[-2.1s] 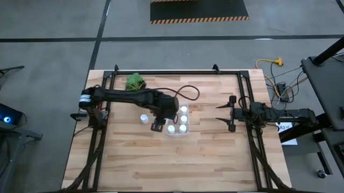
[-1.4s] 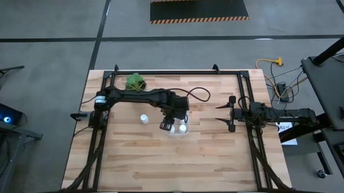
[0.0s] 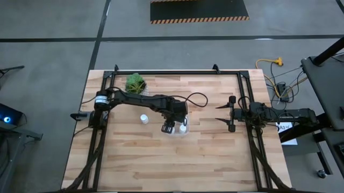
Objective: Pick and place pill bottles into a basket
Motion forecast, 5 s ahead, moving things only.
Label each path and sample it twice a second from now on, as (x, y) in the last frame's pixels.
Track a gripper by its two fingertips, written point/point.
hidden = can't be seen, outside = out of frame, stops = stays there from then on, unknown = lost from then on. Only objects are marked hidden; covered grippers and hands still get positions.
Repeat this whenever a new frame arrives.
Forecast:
robot's left gripper: (176, 118)/(175, 123) (176, 117)/(175, 122) (176, 116)/(175, 121) (175, 115)/(174, 122) (177, 113)/(175, 121) (172, 111)/(170, 119) (165, 113)/(163, 121) (157, 114)/(155, 122) (151, 114)/(149, 122) (149, 114)/(147, 121) (148, 112)/(147, 120)

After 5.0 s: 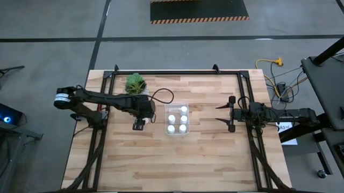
white pill bottle: (171, 120) (171, 120) (171, 120) (171, 120) (171, 120) (171, 120) (174, 123) (176, 125) stops
white pill bottle: (144, 119) (144, 119) (145, 119) (148, 118) (153, 117) (163, 114) (170, 112) stops
robot's left gripper: (148, 112)/(147, 120) (147, 112)/(146, 119) (147, 114)/(146, 120) (148, 114)/(148, 118) (154, 111)/(154, 116) (164, 108)/(163, 113) (172, 107)/(170, 111) stops

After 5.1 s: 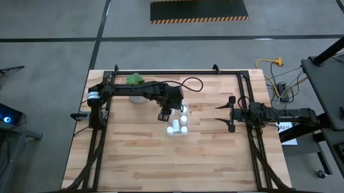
robot's left gripper: (173, 105)/(172, 110) (172, 103)/(171, 107) (173, 103)/(172, 108) (173, 103)/(172, 109) (173, 101)/(173, 108) (175, 102)/(172, 108) (180, 112)/(174, 117) (178, 117)/(173, 121) (178, 119)/(173, 123) stops

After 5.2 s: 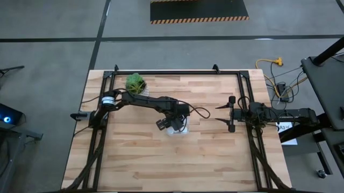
white pill bottle: (176, 126) (176, 126) (176, 126) (176, 125) hidden hidden (180, 116) (181, 114) stops
robot's left gripper: (179, 121)/(173, 125) (178, 121)/(173, 125) (178, 121)/(174, 124) (178, 120)/(174, 122) (178, 117)/(174, 120) (178, 113)/(175, 117) (179, 112)/(177, 117) (178, 110)/(177, 115) (177, 108)/(176, 113) (175, 107)/(174, 112) (174, 106)/(173, 112)
robot's right gripper: (215, 118)/(215, 109) (215, 118)/(215, 109) (215, 118)/(215, 109) (215, 118)/(215, 109) (215, 118)/(215, 109) (215, 118)/(215, 109) (215, 118)/(215, 109) (215, 117)/(215, 108) (218, 109)/(219, 100) (209, 111)/(210, 103) (188, 115)/(189, 106)

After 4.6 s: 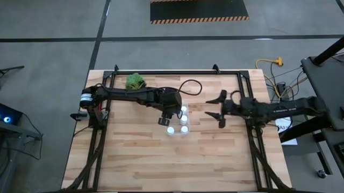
white pill bottle: (182, 112) (182, 112) (182, 112) (182, 112) (182, 112) (182, 111) (181, 110) (180, 110) (176, 112) (173, 114) (172, 115)
robot's left gripper: (175, 107)/(174, 112) (174, 106)/(173, 111) (174, 106)/(173, 111) (174, 106)/(174, 111) (174, 105)/(173, 112) (171, 97)/(171, 108) (161, 92)/(162, 103) (154, 94)/(156, 105) (145, 92)/(147, 103) (144, 93)/(147, 104) (142, 95)/(144, 106)
robot's right gripper: (205, 111)/(206, 103) (185, 115)/(186, 107) (179, 117)/(179, 108) (179, 114)/(179, 109) (179, 113)/(179, 108) (178, 114)/(178, 109) (181, 112)/(180, 107) (184, 112)/(183, 108) (180, 113)/(178, 108) (177, 115)/(176, 110) (176, 115)/(174, 111)

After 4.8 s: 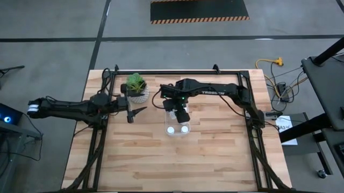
robot's left gripper: (143, 94)/(145, 105) (139, 96)/(141, 107) stops
robot's right gripper: (176, 115)/(175, 111) (176, 116)/(174, 111) (174, 118)/(173, 113) (175, 120)/(174, 116) stops

